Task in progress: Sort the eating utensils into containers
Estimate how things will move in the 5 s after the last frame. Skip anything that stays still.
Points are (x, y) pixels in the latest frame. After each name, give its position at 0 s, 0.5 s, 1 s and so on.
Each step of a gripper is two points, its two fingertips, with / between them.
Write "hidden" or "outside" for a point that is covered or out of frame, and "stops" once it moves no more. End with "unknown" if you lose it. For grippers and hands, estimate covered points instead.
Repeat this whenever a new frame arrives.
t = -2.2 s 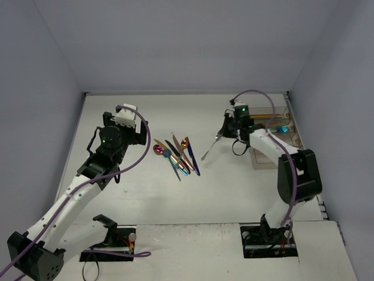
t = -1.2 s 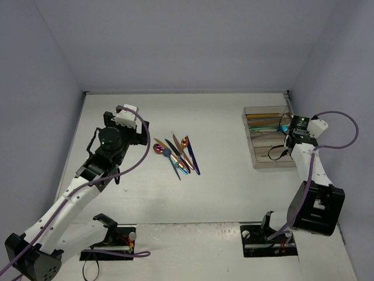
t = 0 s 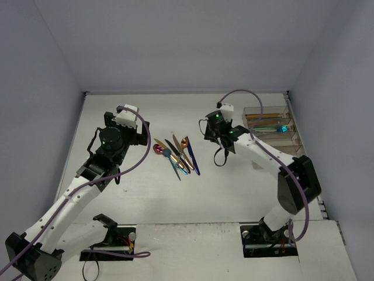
gold spoon with silver handle: (182, 150) (182, 150) (182, 150) (182, 151) (181, 151) (187, 147) (217, 140) (255, 142) (277, 152) (275, 155) (274, 155)
robot's right gripper: (210, 134)/(219, 135) (190, 142)/(197, 140) (187, 136)/(194, 133) (182, 140)/(188, 137) (182, 141)/(186, 139) (183, 138)/(184, 138) (228, 118)/(229, 118) (284, 134)/(285, 135) (293, 140)/(294, 141) (288, 144)/(295, 148) (229, 125)/(239, 126)

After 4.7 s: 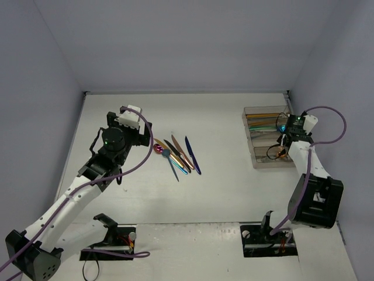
matte teal spoon: (169, 162) (169, 162) (169, 162) (169, 162) (170, 161) (201, 141) (262, 147) (279, 153) stops
robot's left gripper: (125, 119)/(148, 126) (120, 120)/(144, 125) (98, 119)/(124, 117) (101, 119)/(127, 118) (103, 119)/(129, 118) (104, 119)/(129, 119) (104, 120)/(129, 119) (104, 120)/(130, 119) (105, 120)/(130, 120) (106, 120)/(132, 120) (108, 120)/(133, 121)
robot's right gripper: (285, 142)/(293, 147) (201, 133)/(210, 131) (167, 156)/(174, 153) (166, 157)/(172, 155) (168, 156)/(170, 155) (187, 137)/(189, 137) (281, 138)/(282, 140) (289, 153)/(290, 155) (287, 151)/(288, 153) (283, 150)/(284, 154) (258, 123)/(269, 132)

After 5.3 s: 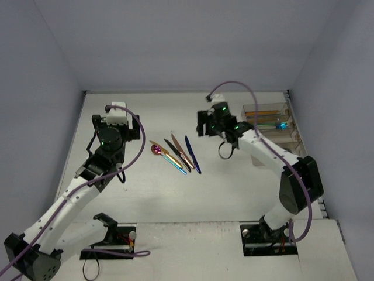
iridescent rainbow spoon: (166, 159) (166, 159) (166, 159) (166, 161) (167, 163) (176, 157) (220, 147) (273, 148) (279, 151) stops
robot's left gripper: (108, 121)/(133, 121) (98, 120)/(124, 117) (99, 119)/(125, 117) stops
robot's right gripper: (197, 130)/(209, 128) (159, 159)/(165, 152) (160, 162)/(165, 157) (160, 162)/(165, 157) (162, 161)/(162, 160) (171, 166)/(172, 165) (234, 125)/(236, 125) (289, 142)/(290, 143) (287, 150)/(288, 151) (281, 149)/(282, 151) (264, 126)/(278, 140)

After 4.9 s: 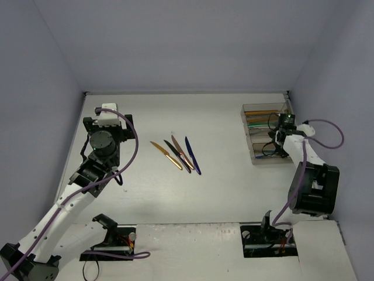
dark blue knife: (193, 155) (193, 155) (193, 155) (193, 156) (198, 151) (205, 145) (214, 139) (258, 125) (267, 128) (270, 134) (271, 140)
robot's right gripper: (274, 139)/(282, 150) (227, 124)/(245, 126) (193, 153)/(208, 147) (191, 160)/(200, 155) (191, 160)/(196, 158) (191, 158)/(194, 157) (214, 137)/(217, 137) (263, 128)/(265, 130) (270, 128)/(271, 130) (269, 134)/(270, 136) (267, 134)/(269, 139)

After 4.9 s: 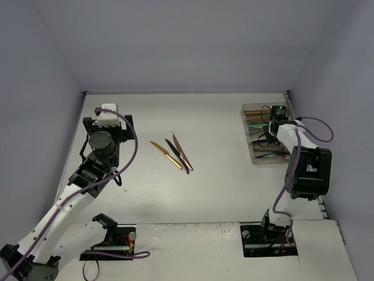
copper knife: (182, 153) (182, 153) (182, 153) (182, 153) (186, 152) (194, 152) (197, 152) (210, 136) (260, 119) (269, 127) (269, 136)
robot's right gripper: (267, 134)/(269, 139) (232, 112)/(244, 116) (188, 149)/(198, 143) (181, 156)/(188, 151) (182, 157)/(187, 153) (195, 155)/(198, 154) (197, 155)/(200, 154) (205, 140)/(207, 139) (263, 121)/(265, 123) (271, 127)/(272, 129) (267, 137)/(268, 139)

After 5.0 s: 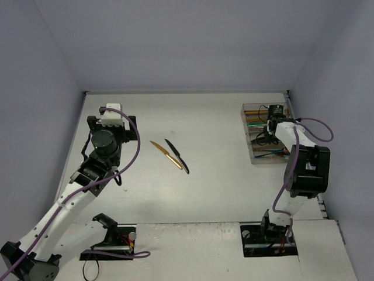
black knife: (178, 156) (178, 156) (178, 156) (178, 156) (178, 156) (178, 156) (186, 157) (196, 160) (201, 157) (230, 136) (259, 124)
robot's right gripper: (267, 137)/(268, 139) (266, 132)/(268, 140) (227, 115)/(239, 119) (182, 152)/(190, 147) (176, 157)/(183, 153) (176, 159)/(181, 156) (184, 159)/(186, 158) (196, 161)/(198, 160) (199, 160)/(201, 159) (230, 123)/(232, 123) (266, 126)/(267, 128)

